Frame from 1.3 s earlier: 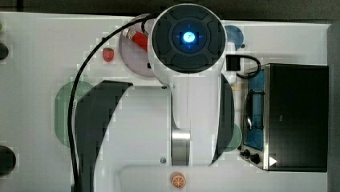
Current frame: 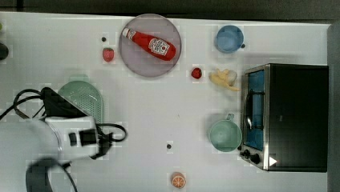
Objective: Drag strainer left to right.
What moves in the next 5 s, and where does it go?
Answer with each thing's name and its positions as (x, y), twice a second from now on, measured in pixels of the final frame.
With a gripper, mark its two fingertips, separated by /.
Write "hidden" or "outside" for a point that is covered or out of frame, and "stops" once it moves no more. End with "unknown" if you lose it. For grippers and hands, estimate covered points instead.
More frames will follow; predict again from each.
green oval strainer: (80, 115) (80, 115) (80, 115) (80, 115) (84, 114) (98, 113) (121, 112) (147, 113) (161, 115) (175, 115) (188, 116)
gripper: (105, 137)/(77, 116) (76, 133)/(59, 111) (84, 127)/(79, 103) (93, 127)/(91, 105) (99, 127)/(99, 106) (112, 125)/(113, 104) (135, 121)/(136, 100) (161, 126)/(163, 105) (175, 127)/(176, 106) (187, 126)/(188, 105) (203, 130)/(203, 109)

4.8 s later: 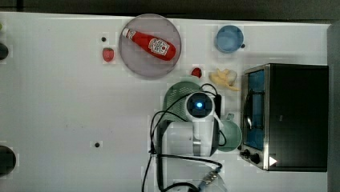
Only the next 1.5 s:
gripper: (199, 128)/(201, 106) (200, 130)/(194, 108) (193, 126)/(179, 98) (205, 131)/(180, 101)

